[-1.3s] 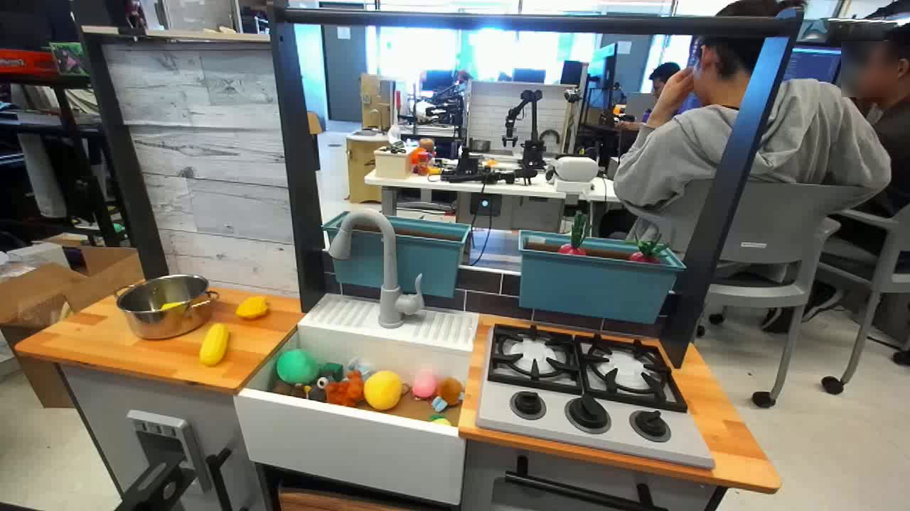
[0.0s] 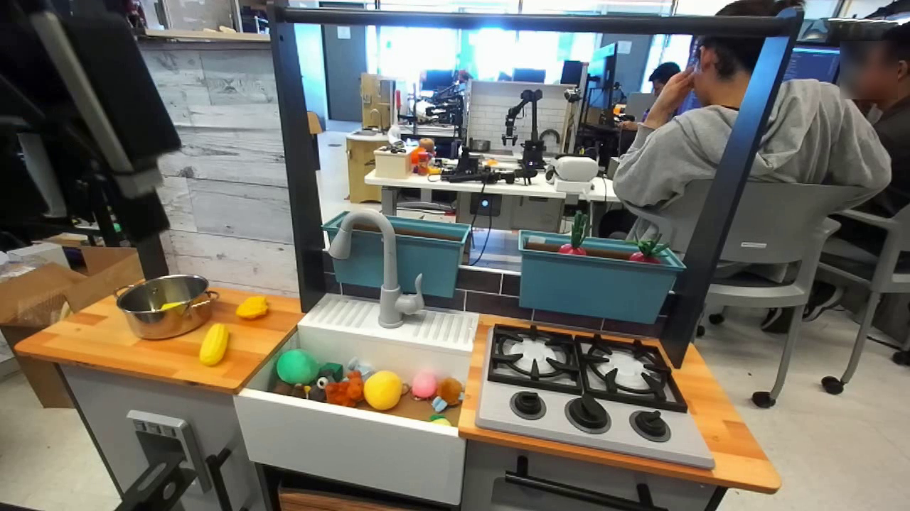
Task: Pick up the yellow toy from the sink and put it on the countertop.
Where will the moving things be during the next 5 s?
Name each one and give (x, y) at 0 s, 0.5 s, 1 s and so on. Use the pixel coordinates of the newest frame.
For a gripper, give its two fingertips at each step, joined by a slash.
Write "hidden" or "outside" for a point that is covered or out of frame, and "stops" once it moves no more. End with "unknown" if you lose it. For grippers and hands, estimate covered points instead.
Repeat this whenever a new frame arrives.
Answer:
round yellow toy: (382, 390) (382, 390) (382, 390) (382, 390) (382, 390) (381, 384) (382, 387) (382, 389) (375, 383) (366, 377) (321, 347)
gripper: (149, 228)/(34, 215) (293, 300)/(240, 269) (354, 364)/(326, 325) (396, 397)/(380, 358) (406, 422)/(396, 383) (382, 388)/(376, 350) (365, 399)/(360, 358) (378, 415)/(370, 375) (393, 412)/(386, 384) (385, 403)/(382, 392) (350, 362)/(344, 352)

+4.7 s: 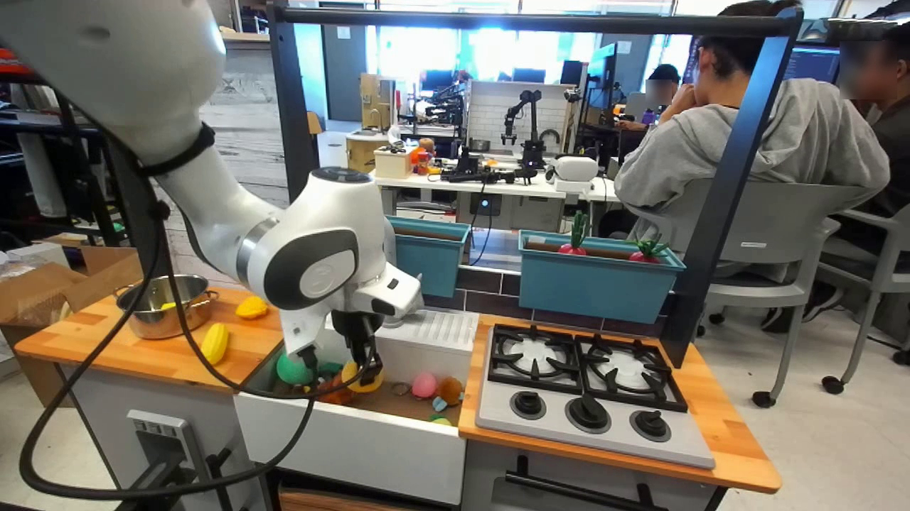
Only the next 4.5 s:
round yellow toy: (363, 375) (285, 322) (208, 270) (148, 231) (183, 192) (247, 216) (224, 301) (226, 320) (228, 328) (229, 336)
yellow toy corn cob: (215, 343) (215, 343) (215, 343) (215, 343) (215, 343) (215, 343) (214, 343) (208, 341) (197, 345) (186, 348)
gripper: (367, 384)/(363, 374) (332, 349)/(324, 338) (221, 284)/(209, 270) (153, 242)/(140, 230) (194, 200)/(183, 191) (258, 221)/(248, 215) (227, 320)/(218, 311) (234, 326)/(226, 317) (240, 345)/(221, 327) (243, 353)/(210, 322)

